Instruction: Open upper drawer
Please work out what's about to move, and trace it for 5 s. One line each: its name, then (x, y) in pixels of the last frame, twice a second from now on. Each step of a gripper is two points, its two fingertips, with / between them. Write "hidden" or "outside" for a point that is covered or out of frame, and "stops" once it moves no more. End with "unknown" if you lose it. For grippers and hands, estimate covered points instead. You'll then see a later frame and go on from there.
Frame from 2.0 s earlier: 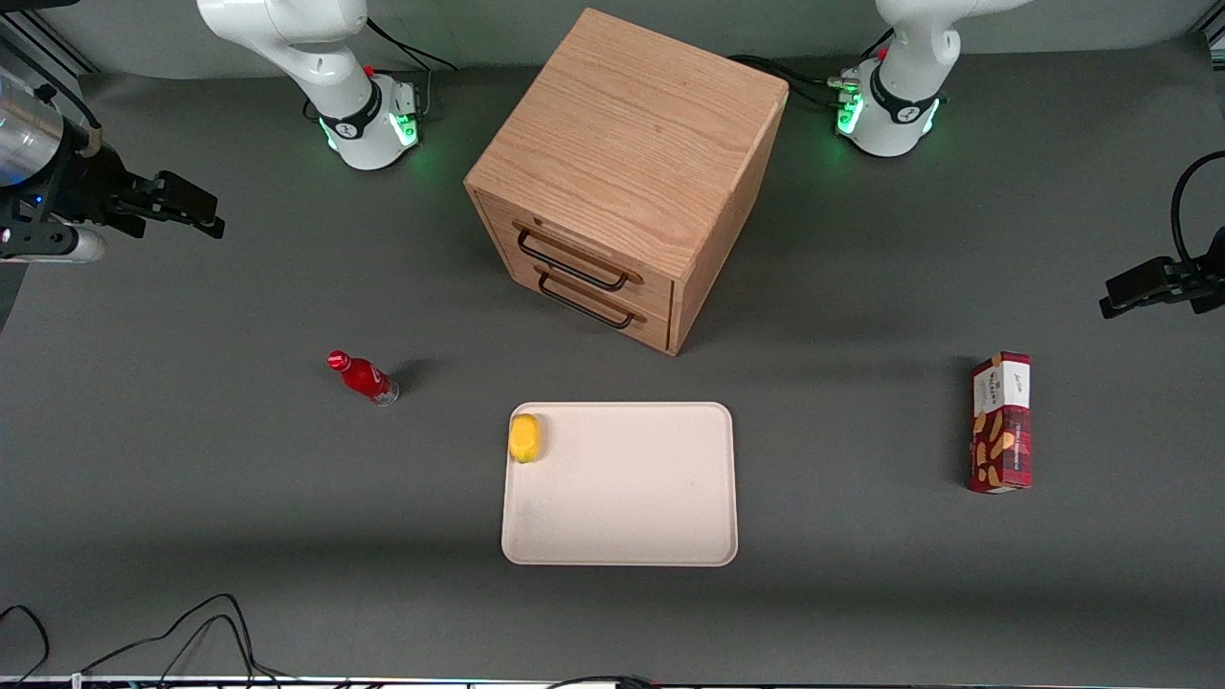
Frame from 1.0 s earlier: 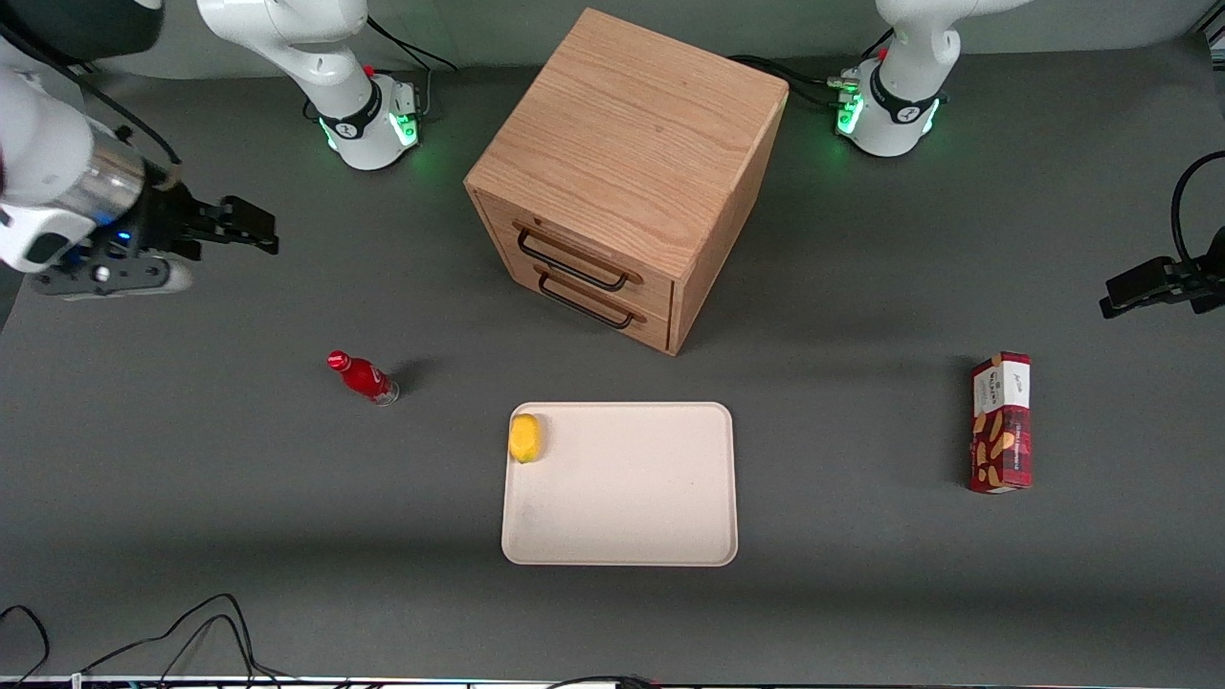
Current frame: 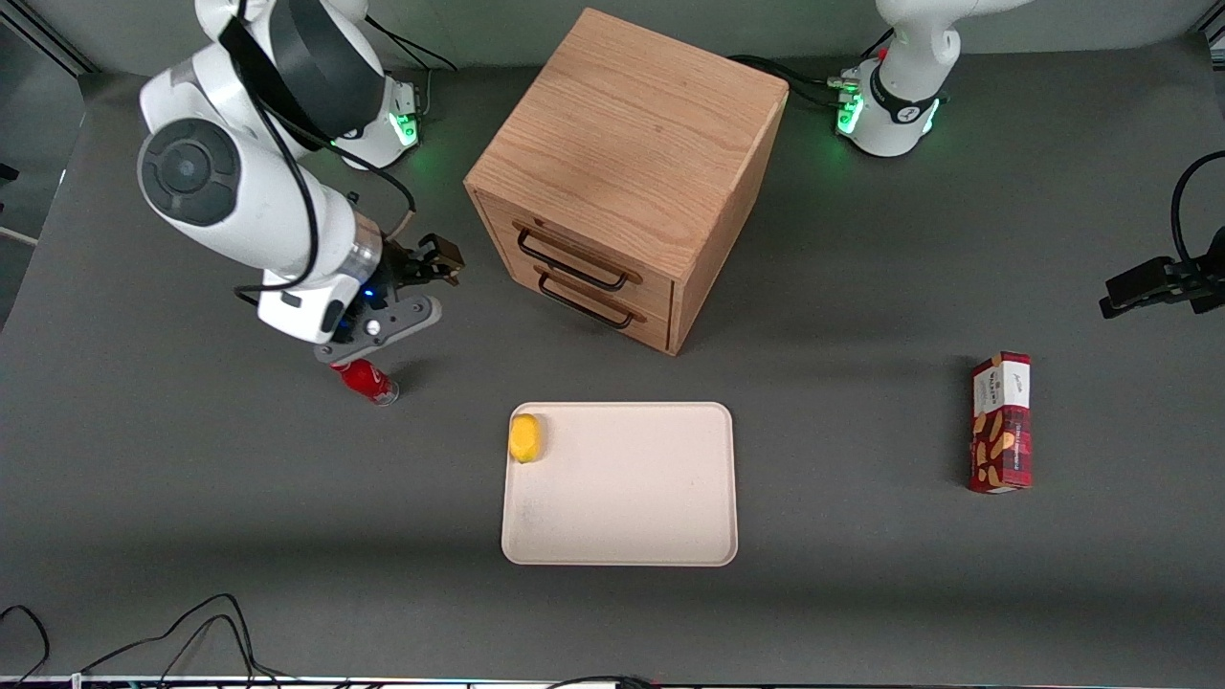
gripper: (387, 308)/(450, 279) (449, 317)/(502, 275) (530, 297)/(565, 242) (544, 316)/(573, 259) (545, 314)/(572, 257) (543, 310)/(570, 255) (543, 312)/(570, 257) (545, 319)/(573, 265) (548, 323)/(575, 271) (549, 327)/(575, 275) (535, 349)/(564, 297)

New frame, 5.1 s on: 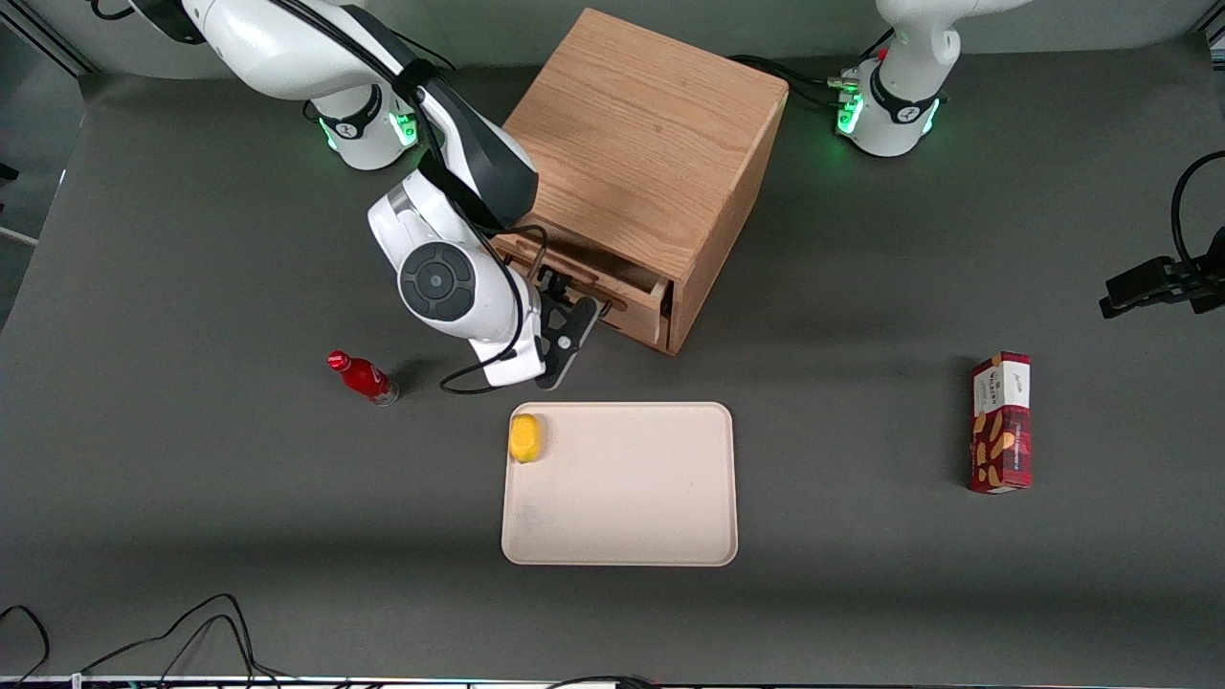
upper wooden drawer with black handle: (597, 220) (594, 225) (582, 240) (571, 259) (561, 274) (552, 287) (544, 297) (536, 308) (532, 314) stops
gripper: (533, 351)/(563, 300) (526, 359)/(557, 308) (512, 376)/(545, 326) (499, 398)/(532, 347) (487, 420)/(520, 368) (478, 436)/(510, 383) (459, 450)/(492, 397) (448, 459)/(481, 406) (443, 461)/(477, 408) (428, 458)/(461, 402) (412, 441)/(447, 382)

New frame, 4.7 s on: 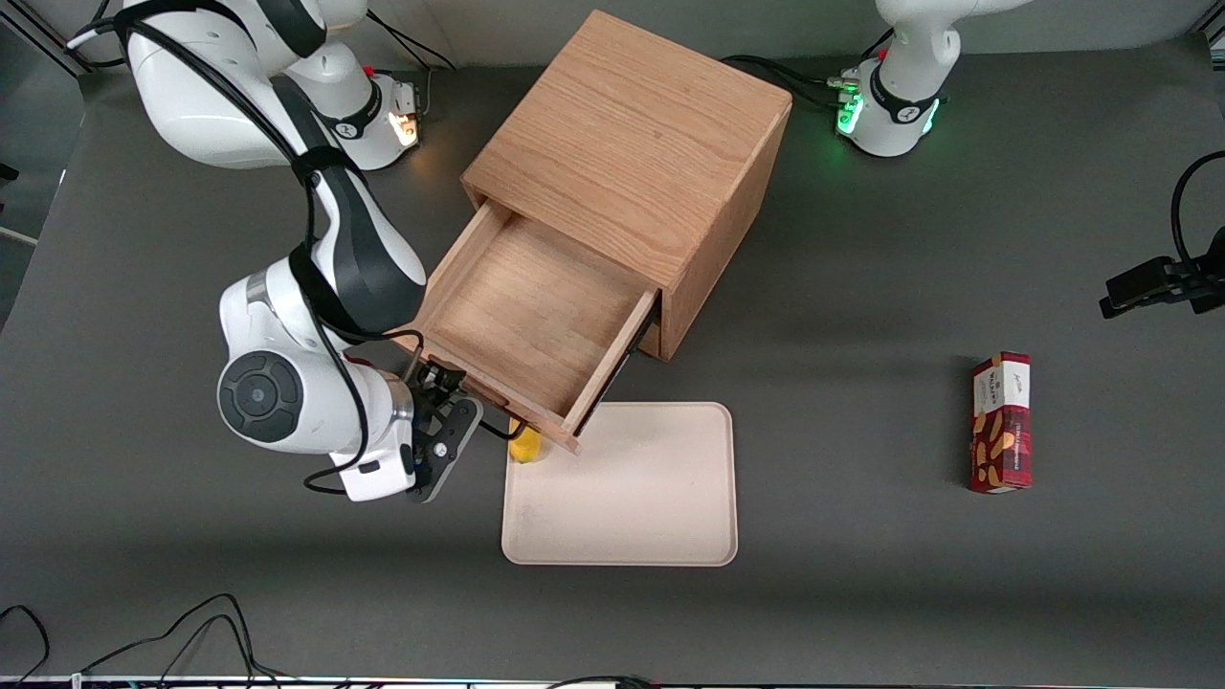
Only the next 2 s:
gripper: (427, 452)/(460, 395) (390, 419)/(428, 356) (305, 349)/(352, 290) (207, 284)/(269, 242) (154, 255)/(227, 238)

